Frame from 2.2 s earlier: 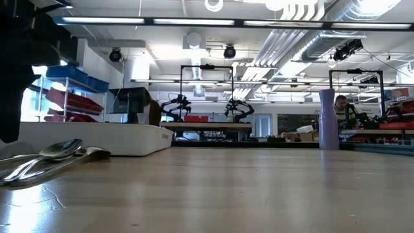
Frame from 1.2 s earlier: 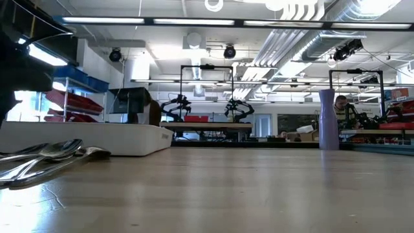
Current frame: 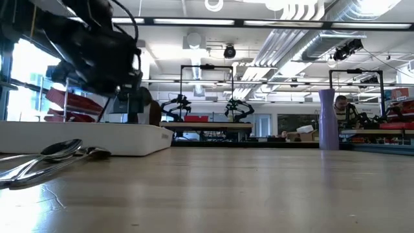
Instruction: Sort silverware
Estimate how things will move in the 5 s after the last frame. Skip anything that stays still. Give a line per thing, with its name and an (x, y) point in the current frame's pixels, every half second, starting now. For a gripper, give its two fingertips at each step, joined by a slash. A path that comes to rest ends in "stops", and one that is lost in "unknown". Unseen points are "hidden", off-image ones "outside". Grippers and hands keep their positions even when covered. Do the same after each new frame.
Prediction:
slim silver utensil: (34, 157) (34, 157) (34, 157) (33, 156) (30, 155) (30, 155) (30, 155) hidden (110, 84) (101, 112) hidden
silver spoon: (43, 157) (43, 157) (43, 157) (42, 157) (38, 155) (38, 155) (36, 156) stops
robot's left gripper: (114, 95)/(114, 95) (102, 115)/(108, 117) (81, 93)/(93, 86) outside (18, 119)/(29, 114) (5, 152)/(17, 154) outside (94, 36)/(94, 36) (122, 71)/(122, 71) (109, 111)/(110, 111) (103, 87)/(116, 87)

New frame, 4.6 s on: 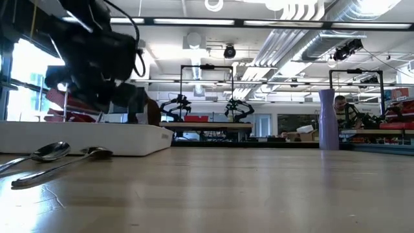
silver spoon: (34, 157) (34, 157) (33, 156) (33, 155) (35, 151) (73, 102) (111, 53) hidden hidden hidden hidden
silver spoon: (63, 166) (63, 166) (63, 166) (63, 166) (65, 166) (84, 166) (102, 166) (109, 166) stops
robot's left gripper: (103, 110)/(107, 111) (104, 82)/(118, 78) (58, 130)/(68, 122) (19, 124)/(32, 126) (17, 168)/(40, 177) (38, 155)/(39, 156) (106, 23)/(106, 23) (115, 75)/(115, 75) (108, 122)/(108, 122) (101, 130)/(106, 133) (94, 105)/(103, 111)

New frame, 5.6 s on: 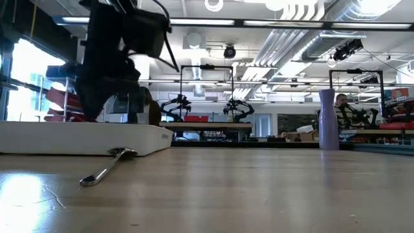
silver spoon: (109, 166) (109, 166) (109, 166) (109, 166) (109, 166) (109, 166) (109, 166) (109, 166) (91, 164) (98, 117) (129, 39)
robot's left gripper: (91, 120)/(91, 120) (97, 119)/(97, 119) (66, 118)/(66, 118) (79, 117)/(79, 118) (83, 121)/(83, 121) (96, 115)/(96, 115) (104, 94)/(108, 91) (105, 159)/(126, 155) (112, 167)/(128, 168) (126, 137)/(126, 137) (153, 35)/(153, 35)

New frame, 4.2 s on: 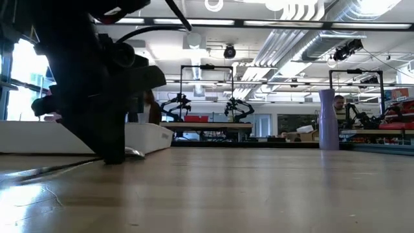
silver spoon: (79, 163) (110, 86) (124, 54) (112, 92) (116, 119) hidden hidden hidden hidden hidden hidden
robot's left gripper: (115, 168)/(119, 168) (132, 73)/(132, 73) (156, 64)/(156, 64) (124, 97)/(124, 97) (119, 117)/(119, 117) (106, 122)/(109, 124) (116, 87)/(124, 96) (99, 8)/(104, 4) (90, 48)/(90, 48) (119, 55)/(119, 54) (113, 56)/(113, 56)
robot's right gripper: outside outside outside outside outside outside outside outside (361, 30)/(361, 30) (323, 43)/(323, 43) (314, 60)/(314, 60)

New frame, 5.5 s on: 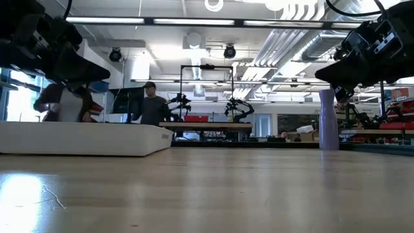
robot's left gripper: (109, 74)/(109, 74) (108, 62)/(108, 62) (102, 33)/(102, 32) (102, 38)/(102, 38) (104, 40)/(104, 40) (106, 53)/(106, 53) stops
robot's right gripper: (315, 76)/(315, 76) (327, 66)/(327, 66) (331, 48)/(331, 48) stops

